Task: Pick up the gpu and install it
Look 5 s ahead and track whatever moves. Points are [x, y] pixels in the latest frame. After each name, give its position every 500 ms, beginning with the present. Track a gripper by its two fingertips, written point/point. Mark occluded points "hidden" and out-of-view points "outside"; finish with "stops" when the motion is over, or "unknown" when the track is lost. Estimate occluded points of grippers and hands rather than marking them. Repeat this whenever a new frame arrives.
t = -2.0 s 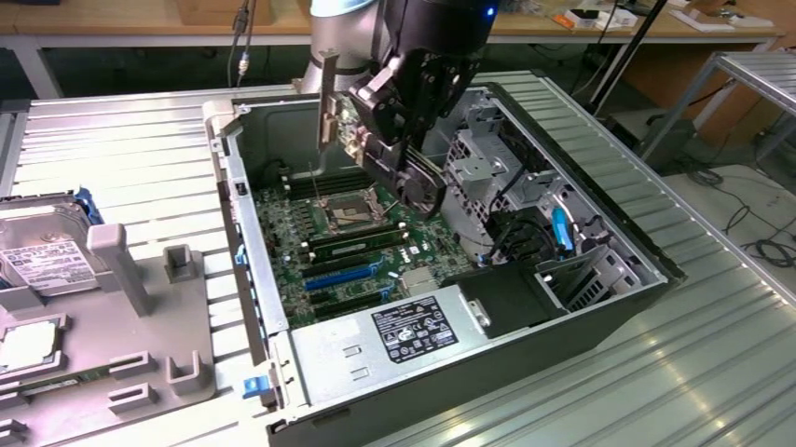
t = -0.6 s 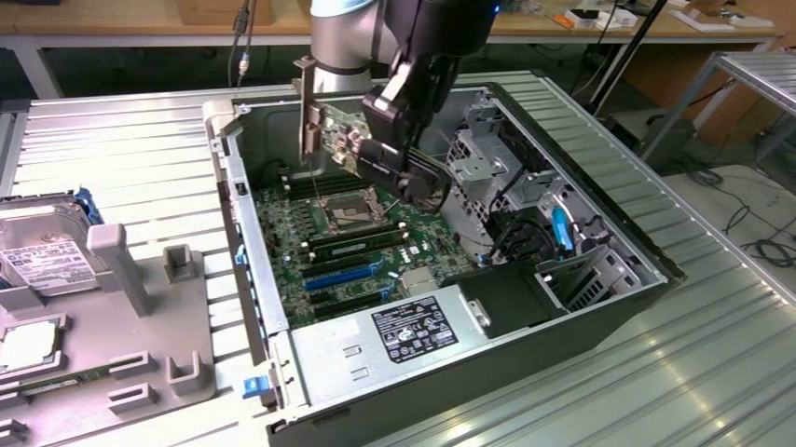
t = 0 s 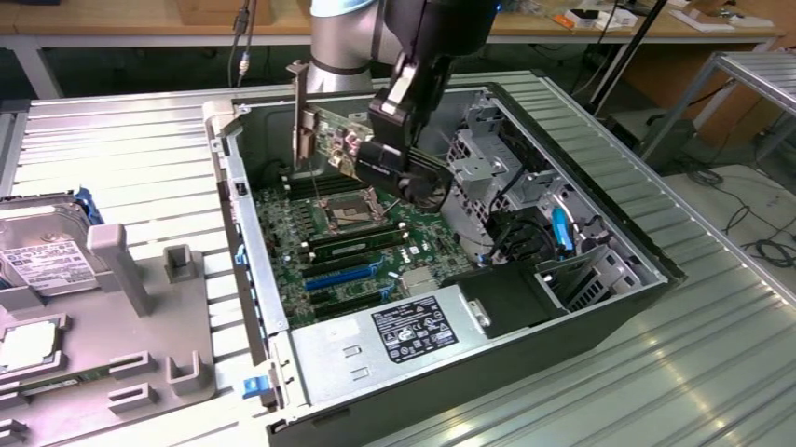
graphics card: [369, 154] [369, 156] [368, 157] [367, 159] [366, 161] [365, 165] [364, 168] [364, 171] [364, 176] stops

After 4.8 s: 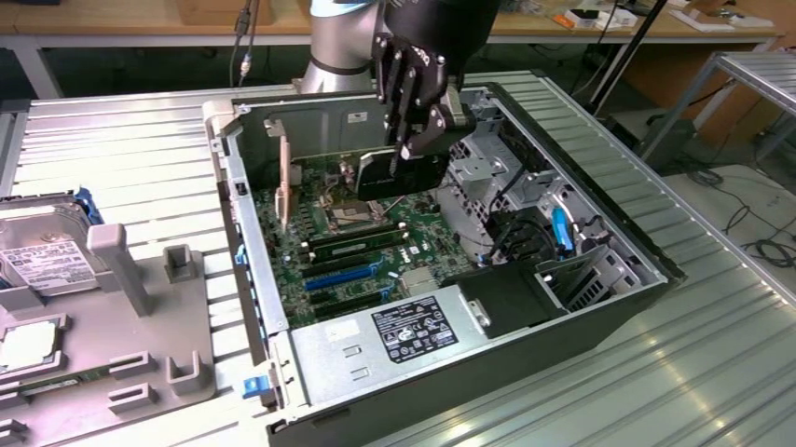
gripper: [392, 156]/[399, 169] [391, 157]/[399, 169] [391, 157]/[400, 169] [391, 158]/[400, 170] [392, 162]/[400, 174] [394, 165]/[402, 177] [394, 168]/[400, 180] [390, 166]/[396, 178] [388, 166]/[394, 178] stops

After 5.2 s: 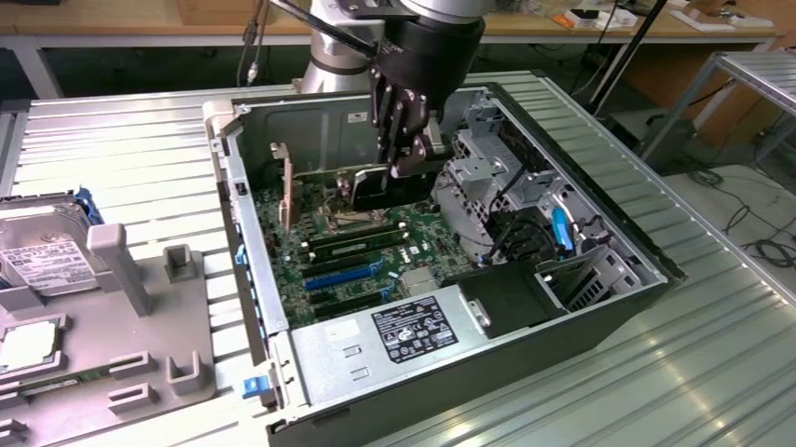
graphics card: [359, 194] [358, 197] [357, 198] [357, 199] [356, 201] [356, 203] [355, 205] [354, 206] [355, 208] [355, 213] [356, 218]
gripper: [385, 172]/[390, 184] [384, 175]/[389, 186] [383, 177]/[388, 189] [382, 179]/[388, 190] [382, 180]/[387, 191] [380, 182]/[385, 193] [378, 183]/[384, 195] [378, 186]/[383, 197] [378, 189]/[383, 200] [379, 193]/[384, 204] [381, 196]/[386, 208]

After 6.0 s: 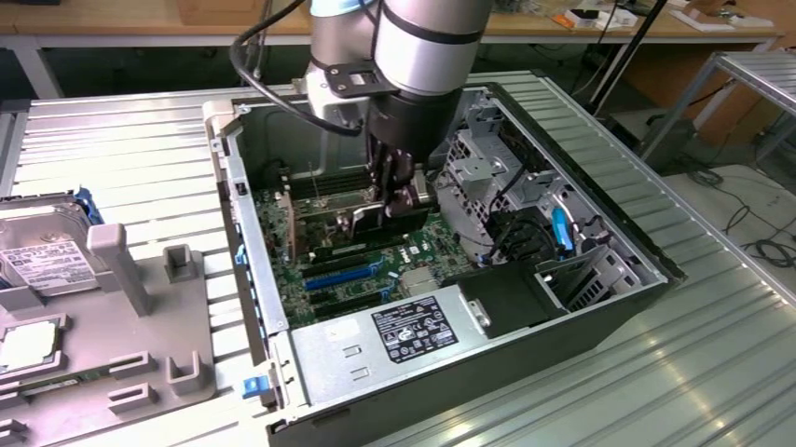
graphics card: [357, 227] [357, 229] [358, 230] [358, 231] [357, 234] [352, 237] [346, 243] [343, 248] [339, 254] stops
gripper: [381, 207]/[387, 219] [380, 213]/[385, 225] [380, 213]/[385, 225] [380, 213]/[385, 225] [380, 214]/[385, 226] [376, 219]/[381, 230] [369, 226]/[373, 237] [367, 232]/[371, 243] [362, 238]/[366, 250] stops

